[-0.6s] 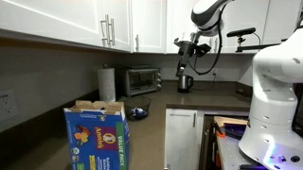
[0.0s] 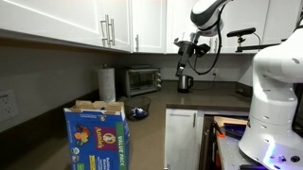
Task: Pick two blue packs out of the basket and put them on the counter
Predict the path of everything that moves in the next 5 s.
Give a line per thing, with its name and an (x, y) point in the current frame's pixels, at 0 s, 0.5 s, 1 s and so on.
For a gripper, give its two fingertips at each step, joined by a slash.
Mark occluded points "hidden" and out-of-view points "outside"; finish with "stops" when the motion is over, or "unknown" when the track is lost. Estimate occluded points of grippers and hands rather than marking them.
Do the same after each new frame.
blue snack pack: (140, 112) (140, 112) (140, 112) (140, 112) (140, 112) (140, 112) (140, 112) (139, 112) (139, 111) (136, 106) (130, 97)
blue snack pack: (136, 111) (136, 111) (136, 111) (136, 111) (136, 111) (136, 111) (136, 111) (137, 111) (137, 110) (135, 105) (129, 96)
gripper: (177, 77)/(179, 76) (169, 76)/(169, 77) (154, 81)/(153, 82) (147, 89)/(144, 90) (142, 100)/(140, 103) (141, 104)/(139, 109) (141, 107)/(139, 112) (142, 110)/(140, 113) (141, 111)/(140, 111) (136, 102)/(136, 103) (130, 94)/(130, 94)

